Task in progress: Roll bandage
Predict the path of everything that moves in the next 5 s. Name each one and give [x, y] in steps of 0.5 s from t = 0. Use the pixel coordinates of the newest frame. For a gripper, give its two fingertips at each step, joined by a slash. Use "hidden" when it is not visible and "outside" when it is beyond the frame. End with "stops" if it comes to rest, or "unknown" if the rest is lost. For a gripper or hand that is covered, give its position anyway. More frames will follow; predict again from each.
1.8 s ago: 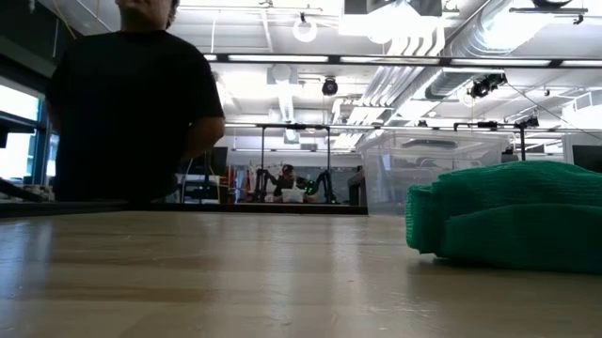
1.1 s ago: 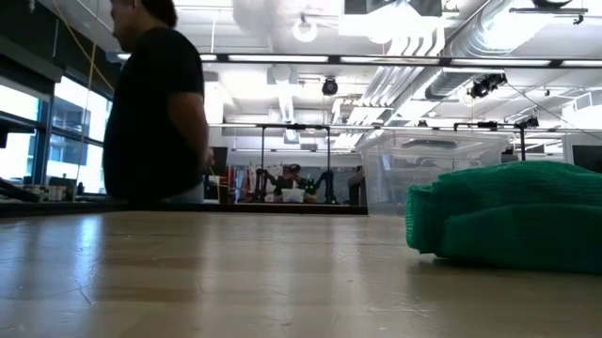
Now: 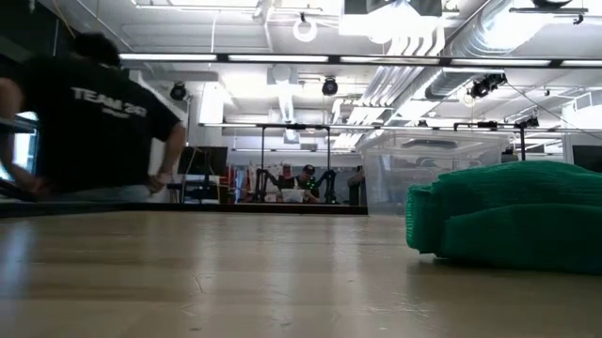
clear plastic bag: [265, 3] [293, 8] [290, 23] [287, 39] [284, 43] [282, 32] [280, 21] [259, 11] [237, 1] [253, 6] [262, 14]

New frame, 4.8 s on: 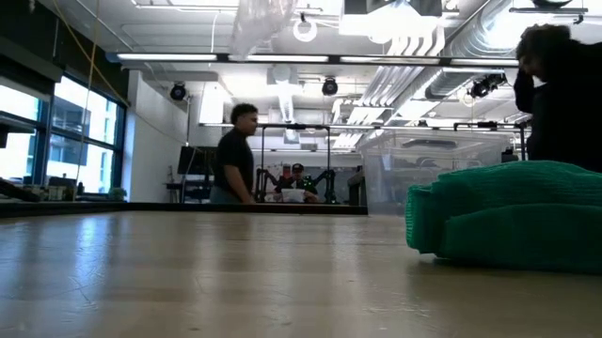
green bandage: [519, 217] [519, 217] [519, 217] [484, 220] hidden hidden hidden hidden hidden hidden [274, 18]
clear plastic bag: [263, 9] [260, 20] [256, 31] [258, 36] [272, 36] [282, 32] [261, 15] [245, 1] hidden hidden [274, 18]
right gripper: outside outside [585, 200]/[600, 211] [537, 201]/[555, 216] outside outside outside outside outside outside outside

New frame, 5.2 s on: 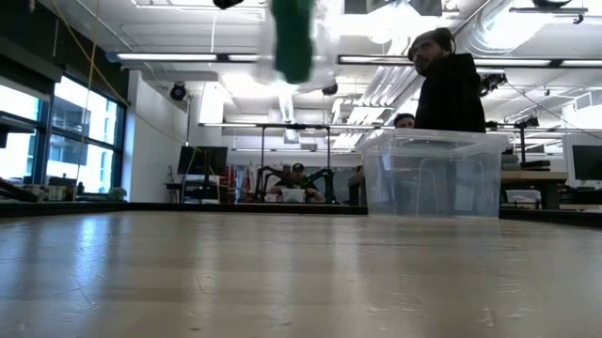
green bandage: [293, 28] [292, 31] [275, 22] [260, 13] [297, 13] [366, 44] hidden hidden hidden hidden hidden
clear plastic bag: [297, 28] [303, 28] [284, 21] [266, 14] [299, 14] [376, 38] hidden hidden hidden hidden hidden
left gripper: [221, 8]/[235, 3] outside outside outside outside [203, 20]/[230, 11] outside outside outside outside outside

